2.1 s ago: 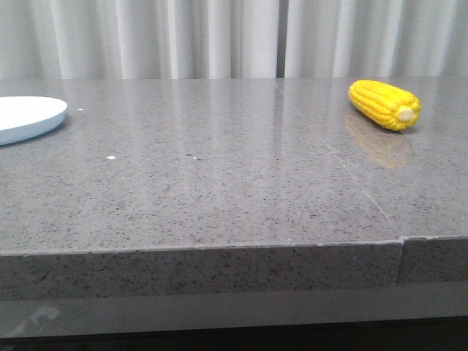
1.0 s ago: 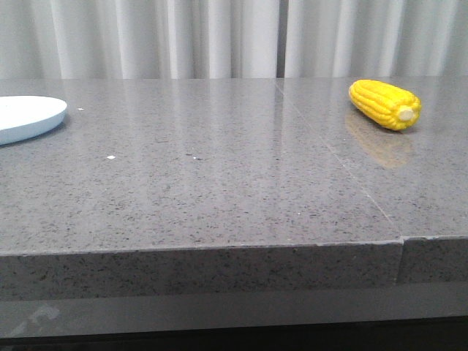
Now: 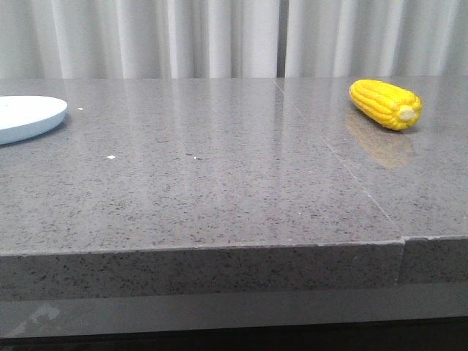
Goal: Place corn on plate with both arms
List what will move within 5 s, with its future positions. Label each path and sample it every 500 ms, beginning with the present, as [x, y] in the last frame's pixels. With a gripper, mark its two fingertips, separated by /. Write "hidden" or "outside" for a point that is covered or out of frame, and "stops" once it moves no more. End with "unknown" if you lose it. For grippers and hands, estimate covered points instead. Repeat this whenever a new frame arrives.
pale blue plate: [0, 120] [0, 120] [0, 120] [0, 120] [1, 120] [4, 118] [25, 101] [113, 81] [184, 125] [198, 135] [198, 135]
robot's left gripper: outside outside outside outside outside outside outside [62, 58]/[63, 58] [127, 108]/[138, 105] [88, 7]/[121, 3] outside

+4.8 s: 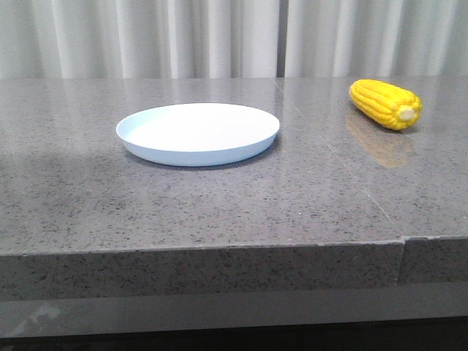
yellow corn cob: [385, 105] [385, 105] [385, 105] [385, 105] [386, 105] [387, 105] [357, 83] [309, 49] [261, 20] [209, 99] [207, 117]
robot's right gripper: outside outside outside outside [449, 20]/outside [379, 64]/[428, 64] [368, 101]/[404, 101] [361, 70]/[390, 71] [231, 10]/[266, 19] [186, 90]/[220, 99] [186, 52]/[242, 63]

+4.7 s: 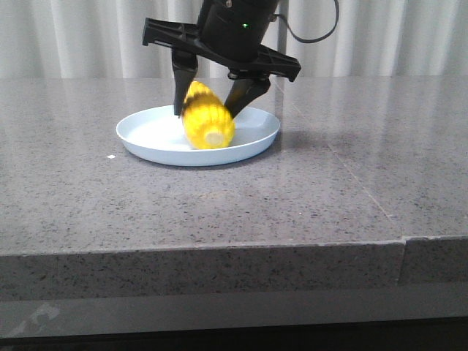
robot's right gripper: [183, 102]/[222, 111] outside outside outside outside outside stops

